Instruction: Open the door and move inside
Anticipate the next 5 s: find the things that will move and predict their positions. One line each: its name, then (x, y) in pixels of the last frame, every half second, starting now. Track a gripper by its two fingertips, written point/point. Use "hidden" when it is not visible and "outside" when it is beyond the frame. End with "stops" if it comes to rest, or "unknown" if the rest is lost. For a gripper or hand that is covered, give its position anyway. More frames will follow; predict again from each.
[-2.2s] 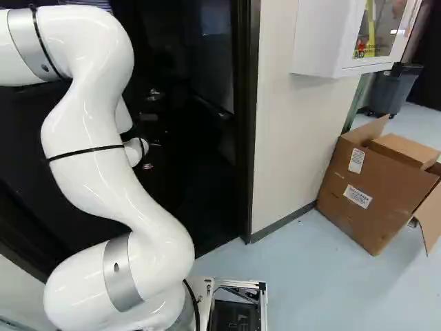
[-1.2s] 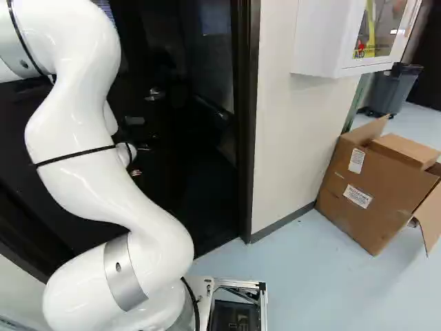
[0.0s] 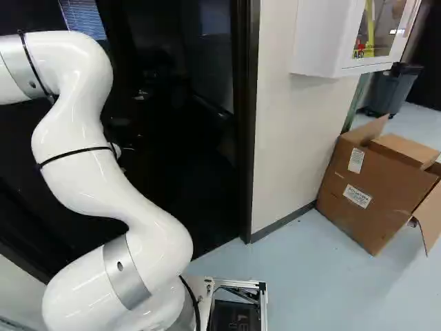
dark door with metal handle: (85, 127) (76, 126) (66, 126) (58, 128) (53, 130) (51, 132) (49, 134) stops
robot gripper: (122, 131)/(138, 131) (111, 131)/(126, 131) (99, 131)/(113, 131) (97, 131)/(112, 131) (104, 131)/(119, 131) (109, 132)/(125, 132) (115, 132)/(131, 132) (121, 133)/(138, 133) (128, 133)/(147, 133) (136, 133)/(156, 133) (143, 133)/(163, 133)

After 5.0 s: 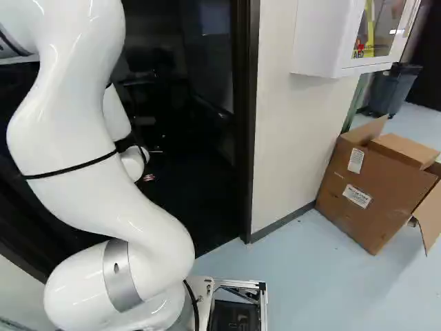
dark door with metal handle: (48, 135) (48, 135) (48, 135) (48, 135) (48, 135) (48, 135) (48, 135) (48, 135) (52, 134) (63, 130) (75, 128)
robot gripper: (143, 133)/(163, 133) (149, 132)/(170, 132) (153, 132)/(174, 132) (159, 133)/(182, 133) (167, 133)/(190, 133) (176, 134)/(200, 134) (183, 135)/(208, 135) stops

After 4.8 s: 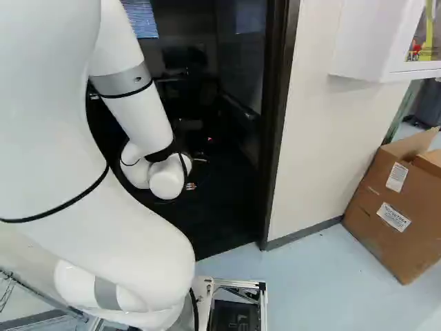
dark door with metal handle: (72, 128) (80, 128) (87, 128) (88, 134) (76, 145) (63, 162) (56, 180) (50, 199) (44, 221) (40, 241) (38, 259)

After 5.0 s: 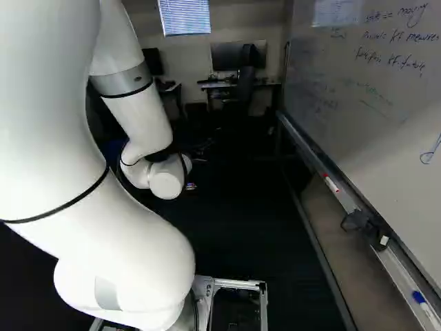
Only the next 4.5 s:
dark door with metal handle: (38, 259) (37, 272) (36, 283) (36, 290) stops

